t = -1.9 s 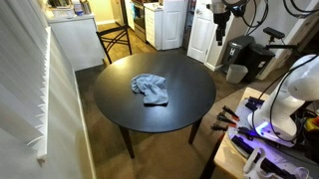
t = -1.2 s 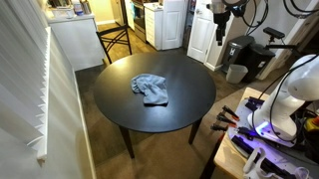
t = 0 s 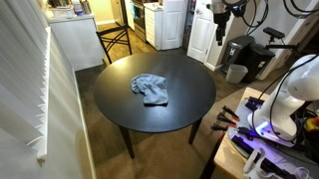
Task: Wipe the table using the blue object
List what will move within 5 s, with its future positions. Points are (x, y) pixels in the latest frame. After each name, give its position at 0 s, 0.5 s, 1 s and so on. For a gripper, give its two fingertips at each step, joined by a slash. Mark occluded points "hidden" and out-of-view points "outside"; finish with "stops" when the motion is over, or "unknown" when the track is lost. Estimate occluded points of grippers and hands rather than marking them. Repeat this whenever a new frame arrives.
gripper: (223, 36)/(220, 45) (207, 40)/(203, 49) (186, 52)/(180, 60) (181, 56)/(174, 62) (181, 55)/(174, 62) (175, 66)/(170, 75) (170, 75)/(167, 84) (167, 75)/(165, 84) (166, 75)/(165, 84) (166, 78)/(165, 87) (163, 86)/(161, 94)

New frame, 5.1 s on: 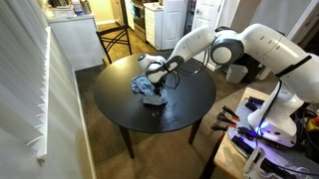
blue cloth: (151, 89) (145, 88) (144, 87) (144, 84) (151, 77) (155, 74) (152, 81) (142, 94) (138, 92) (134, 86) (135, 84)
gripper: (162, 87)/(160, 95) (156, 86)/(154, 94) (150, 89)/(149, 94) (151, 88)/(151, 89) (159, 78)/(159, 79) (163, 77)/(162, 78) (157, 86)/(157, 86) (147, 98)/(147, 99) (145, 95)/(145, 95) (139, 88)/(139, 88) (142, 85)/(141, 86)

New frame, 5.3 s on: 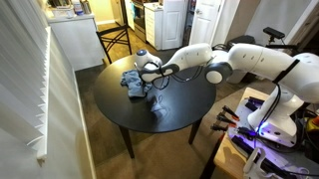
blue cloth: (136, 83) (138, 84) (140, 85) (141, 85) (143, 85) (153, 84) (167, 82) (170, 86) (173, 90) (169, 94) (154, 93)
gripper: (145, 85)/(145, 86) (146, 85)/(146, 86) (148, 85)/(148, 86) (149, 85)/(148, 86) (153, 88)/(153, 89) (164, 85)/(164, 86) (182, 81)/(182, 82) (196, 85)/(196, 85) (187, 92)/(187, 92) (177, 98)/(177, 98) (161, 97)/(162, 98)

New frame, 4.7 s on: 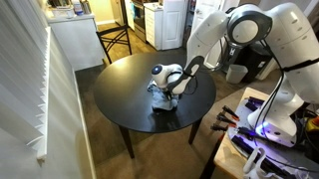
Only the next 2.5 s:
blue cloth: (163, 95) (147, 91) (146, 81) (157, 76) (162, 78) (165, 81)
gripper: (171, 98)/(171, 98) (155, 94)/(155, 94) (157, 81)/(157, 82) (171, 76)/(170, 77) (174, 80)/(174, 81) (179, 83)/(179, 88)

